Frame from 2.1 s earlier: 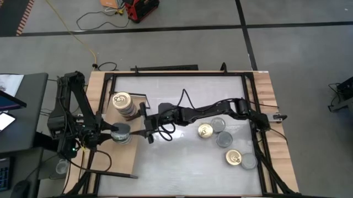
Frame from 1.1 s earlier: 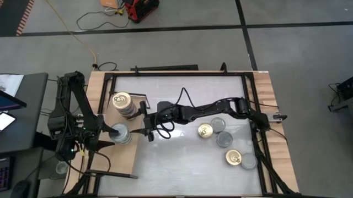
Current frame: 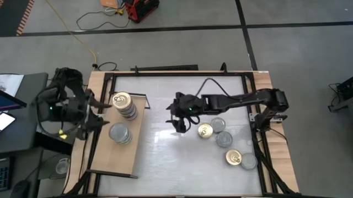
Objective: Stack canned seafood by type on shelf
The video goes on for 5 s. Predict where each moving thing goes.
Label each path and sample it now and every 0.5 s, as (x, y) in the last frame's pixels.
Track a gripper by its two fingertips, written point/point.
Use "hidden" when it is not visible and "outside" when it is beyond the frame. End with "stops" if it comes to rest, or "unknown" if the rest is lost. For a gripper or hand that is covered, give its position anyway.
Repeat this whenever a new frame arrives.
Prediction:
gold-lidded seafood can: (205, 131) (205, 131) (205, 131) (205, 131) (205, 131) (205, 131) (205, 131) (204, 132) (201, 134) (198, 137) hidden
robot's left gripper: (113, 109)/(112, 124) (116, 121)/(111, 136) (125, 127)/(121, 141) (124, 134)/(119, 148) (130, 142)/(123, 154) (134, 149)/(128, 161) (131, 148)/(126, 161) stops
robot's right gripper: (166, 122)/(166, 110) (170, 121)/(173, 110) (167, 125)/(171, 113) (169, 126)/(174, 115) (182, 140)/(184, 128) (201, 142)/(203, 131) (205, 143)/(206, 134) (205, 138)/(205, 136) (204, 139)/(204, 138) (204, 140)/(204, 139) (202, 143)/(202, 141)

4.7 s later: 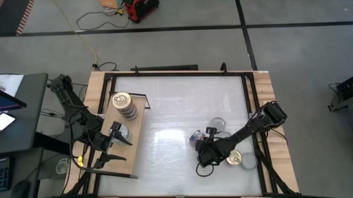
gold-lidded seafood can: (197, 139) hidden hidden hidden hidden hidden hidden hidden (190, 127) (178, 119) (161, 109)
robot's left gripper: (132, 146)/(127, 159) (132, 146)/(127, 159) (132, 144)/(128, 157) (132, 144)/(128, 157) (131, 142)/(126, 154) (131, 142)/(126, 155) (131, 143)/(126, 156) (132, 138)/(128, 150) (129, 122)/(130, 135) (132, 122)/(133, 129) (141, 121)/(140, 122)
robot's right gripper: (203, 140)/(203, 139) (200, 146)/(199, 143) (198, 142)/(196, 131) (199, 137)/(196, 126) (203, 141)/(195, 129) (203, 137)/(197, 129) (201, 137)/(197, 131) (200, 135)/(196, 129) (192, 127)/(189, 120) (179, 118)/(177, 113) (163, 104)/(160, 101)

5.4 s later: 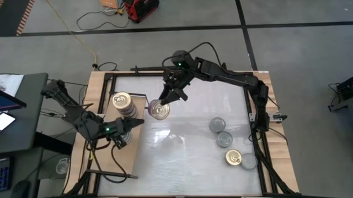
gold-lidded seafood can: (158, 109) (157, 112) (157, 112) (156, 110) (155, 109) (151, 111) (137, 110) (129, 106) (127, 106) (126, 108) (124, 113)
robot's left gripper: (144, 121)/(144, 121) (149, 115)/(148, 113) (150, 115)/(150, 114) (152, 116)/(152, 114) (153, 113)/(152, 113) (151, 114)/(151, 115) (130, 110)/(133, 116) (124, 101)/(127, 109) (121, 99)/(125, 106) (121, 106)/(124, 113) (118, 112)/(121, 119)
robot's right gripper: (161, 105)/(158, 101) (159, 107)/(157, 104) (158, 107)/(156, 104) (157, 105)/(155, 102) (156, 104)/(155, 101) (161, 98)/(157, 93) (159, 101)/(156, 88) (143, 113)/(141, 100) (140, 112)/(138, 96) (138, 113)/(137, 96) (136, 114)/(135, 96)

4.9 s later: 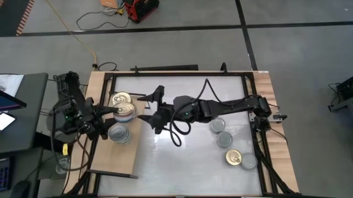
gold-lidded seafood can: (124, 113) (122, 115) (121, 116) (120, 117) (120, 119) (120, 117) (121, 109) (120, 106) (120, 106) (121, 103) (119, 98)
robot's left gripper: (119, 110)/(122, 117) (117, 112)/(120, 120) (115, 114)/(118, 122) (116, 115)/(118, 123) (116, 116)/(118, 124) (116, 114)/(118, 122) (116, 106)/(119, 114) (115, 104)/(118, 111) (116, 103)/(119, 110) (116, 102)/(119, 109) (113, 94)/(117, 101)
robot's right gripper: (138, 115)/(137, 98) (133, 117)/(132, 101) (131, 117)/(130, 101) (131, 117)/(131, 100) (131, 116)/(132, 99) (135, 122)/(133, 106) (132, 114)/(132, 97) (134, 121)/(132, 105) (132, 114)/(131, 97) (134, 119)/(131, 103) (133, 110)/(131, 92)

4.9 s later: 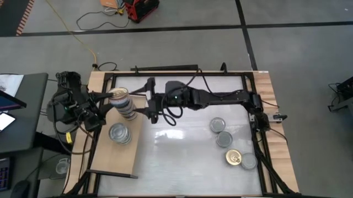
robot's left gripper: (114, 95)/(117, 102) (114, 94)/(117, 101) (114, 94)/(118, 103) (114, 93)/(119, 105) (113, 93)/(118, 105) (114, 95)/(119, 107) (116, 99)/(119, 111) (111, 101)/(112, 118) (117, 127)/(113, 144) (122, 133)/(118, 150) (122, 137)/(118, 155)
robot's right gripper: (133, 111)/(131, 93) (133, 108)/(131, 91) (133, 110)/(131, 92) (132, 110)/(131, 92) (123, 110)/(123, 92) (122, 101)/(123, 84) (122, 103)/(122, 86) (134, 109)/(135, 90) (172, 117)/(175, 102) (199, 132)/(202, 120) (214, 134)/(218, 124)

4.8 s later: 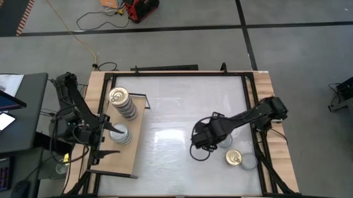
silver seafood can: hidden hidden hidden (220, 123) (217, 124) (211, 126) (207, 129) hidden hidden hidden hidden
robot's left gripper: (124, 134)/(121, 152) (120, 146)/(112, 163) (116, 166)/(105, 181) (122, 163)/(113, 179) (122, 162)/(114, 178) (123, 161)/(115, 177) (123, 161)/(115, 177) (124, 160)/(116, 176) (124, 159)/(116, 176) (124, 160)/(117, 175) (125, 157)/(119, 173)
robot's right gripper: (209, 135)/(212, 124) (217, 134)/(222, 125) (213, 131)/(218, 123) (213, 132)/(217, 125) (215, 130)/(216, 129) (208, 133)/(209, 132) (206, 137)/(206, 135) (204, 142)/(204, 141) (200, 140)/(200, 138) (203, 134)/(204, 130) (206, 131)/(207, 127)

